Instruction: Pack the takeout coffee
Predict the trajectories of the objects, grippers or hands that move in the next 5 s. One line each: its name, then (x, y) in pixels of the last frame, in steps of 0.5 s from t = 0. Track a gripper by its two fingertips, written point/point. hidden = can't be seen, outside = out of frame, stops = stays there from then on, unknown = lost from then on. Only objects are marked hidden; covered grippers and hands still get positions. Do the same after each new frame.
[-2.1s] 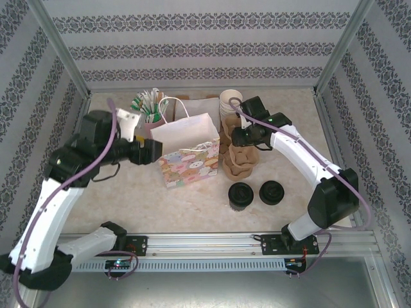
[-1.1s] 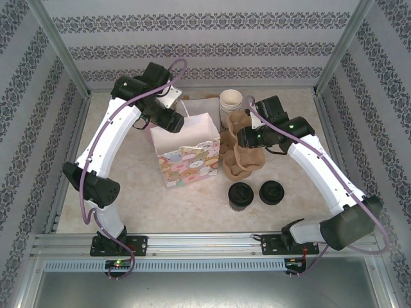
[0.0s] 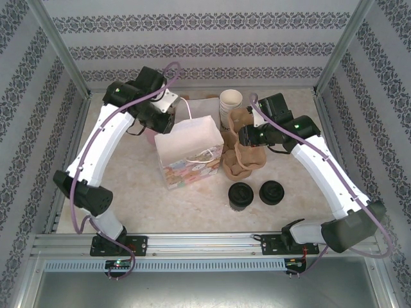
patterned paper bag: (189, 152) (187, 152) (178, 146) (186, 149) (195, 152) (195, 152) stops
brown pulp cup carrier: (247, 139) (248, 138) (249, 129) (242, 116) (235, 103) (219, 99) (197, 108) (187, 120) (191, 128) (193, 133) (195, 137)
robot's left gripper: (167, 127)/(170, 128) (166, 135)/(166, 135) (157, 146)/(157, 146) (174, 152)/(174, 152) (179, 154)/(179, 154) (179, 156)/(182, 154) (163, 159)/(176, 152) (148, 152)/(162, 149) (157, 153)/(169, 151) (162, 155)/(171, 154) (161, 155)/(171, 154)
robot's right gripper: (242, 137)/(251, 137) (243, 136)/(252, 135) (244, 127)/(253, 127) (243, 114)/(252, 114) (229, 102)/(239, 101) (214, 100)/(224, 98) (193, 110)/(203, 107) (183, 121)/(192, 118) (186, 127)/(196, 124) (189, 132)/(198, 129) (191, 135)/(200, 132)

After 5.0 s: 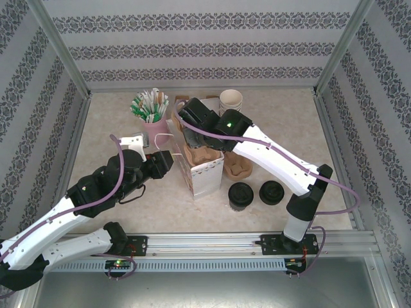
brown pulp cup carrier: (195, 137) (196, 142) (196, 146) (196, 148) (196, 151) (196, 153) (196, 156) (196, 159) (196, 161) hidden hidden
robot's right gripper: (191, 135)/(200, 132) (189, 140)/(198, 137) (190, 145)/(199, 141) (190, 147)/(198, 143) (189, 151)/(196, 148) (190, 153)/(197, 150) (191, 157)/(198, 154) (191, 161)/(198, 158) (192, 165)/(199, 162) (193, 170)/(200, 167) (191, 170)/(201, 166)

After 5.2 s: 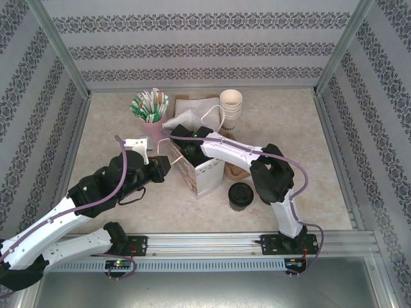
patterned paper bag: (196, 155) (196, 155) (195, 155) (192, 157) (190, 160) stops
robot's left gripper: (168, 159)/(170, 159) (168, 159)/(169, 159) (168, 160)/(169, 160) (170, 166)/(171, 165) (169, 169)/(171, 169) (150, 173)/(166, 170) (143, 173)/(161, 170) (138, 172)/(154, 169) stops
robot's right gripper: (188, 168)/(202, 163) (181, 150)/(199, 144) (182, 128)/(203, 122) (211, 137)/(232, 129) (236, 172)/(257, 162) (239, 201)/(259, 192) (234, 198)/(253, 189) stops

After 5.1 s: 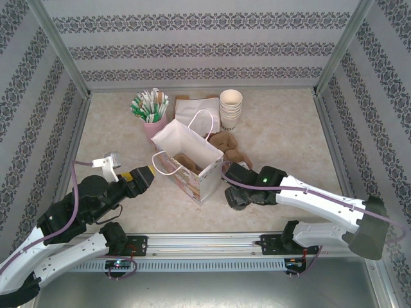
patterned paper bag: (189, 161) (189, 161) (189, 161) (189, 161) (189, 161) (191, 163) (196, 167) stops
brown pulp cup carrier: (191, 171) (191, 171) (191, 171) (191, 171) (191, 171) (192, 172) (195, 177) (195, 179) (195, 179) hidden hidden
black lidded coffee cup: (240, 196) (241, 196) (244, 182) (243, 153) (236, 130) (206, 132) (195, 139) (190, 147) (186, 155) (186, 158) (186, 161)
robot's left gripper: (139, 172)/(154, 168) (140, 172)/(154, 168) (125, 152)/(146, 150) (138, 126)/(157, 124) (148, 129)/(164, 125) (158, 138)/(170, 134) (166, 148)/(175, 144) (155, 155)/(166, 152) (148, 158)/(160, 155) stops
robot's right gripper: (233, 197)/(251, 190) (233, 196)/(250, 190) (237, 185)/(253, 180) (255, 156)/(273, 150) (238, 136)/(256, 127) (201, 136)/(217, 126) (191, 141)/(205, 130) (186, 154)/(198, 141) (179, 159)/(188, 145) (179, 162)/(187, 148) (179, 164)/(187, 150)

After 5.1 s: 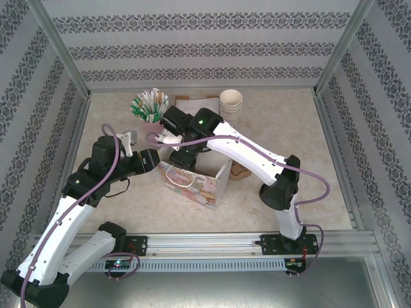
patterned paper bag: (196, 169) (196, 170) (196, 170) (196, 171) (196, 171) (195, 171) (195, 171) (195, 172) (197, 174) (201, 177) (205, 180)
brown pulp cup carrier: hidden hidden (195, 179) (195, 179) (195, 179) (195, 179) (195, 179) (195, 179) (197, 180) (201, 184) (205, 188)
black lidded coffee cup: (186, 162) (189, 164) (190, 166) (190, 168) (190, 169) (190, 170) hidden hidden hidden hidden hidden
robot's left gripper: (148, 158)/(159, 156) (148, 158)/(159, 155) (150, 159)/(160, 156) (150, 160)/(160, 156) (142, 158)/(150, 154) (141, 165)/(148, 162) (142, 168)/(149, 164) (143, 168)/(150, 165) (143, 167)/(150, 164) (144, 165)/(151, 162) (144, 162)/(153, 158)
robot's right gripper: (180, 165)/(188, 152) (182, 166)/(190, 153) (185, 170)/(193, 157) (185, 172)/(193, 158) (184, 172)/(192, 159) (184, 174)/(191, 161) (181, 174)/(189, 161) (181, 174)/(189, 162) (179, 175)/(187, 163) (183, 178)/(192, 166) (187, 179)/(198, 168)

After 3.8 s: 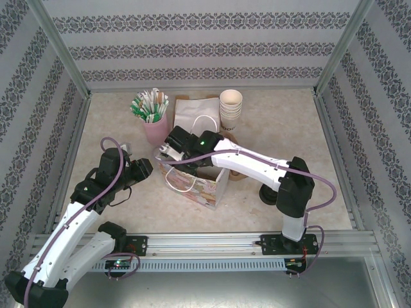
patterned paper bag: (195, 173) (199, 176) (204, 179) stops
brown pulp cup carrier: (195, 179) (199, 183) (203, 186) (207, 190) stops
black lidded coffee cup: hidden hidden hidden (198, 180) (198, 181) (197, 181) (197, 174) (196, 164) (197, 156) (200, 149) (203, 143)
robot's left gripper: (143, 168)/(150, 165) (144, 166)/(151, 163) (143, 164)/(151, 160) (145, 162)/(155, 158) (146, 163)/(157, 158) (147, 162)/(158, 157) (148, 162)/(160, 157) (149, 160)/(161, 156) (151, 151)/(164, 149) (161, 134)/(176, 147) (189, 139)/(197, 169)
robot's right gripper: (180, 175)/(188, 162) (182, 178)/(190, 166) (185, 178)/(195, 167) (189, 179)/(199, 168) (188, 178)/(199, 168) (187, 178)/(199, 168) (188, 178)/(199, 168) (190, 169)/(202, 159) (194, 151)/(208, 141) (199, 140)/(214, 130) (208, 139)/(222, 129)

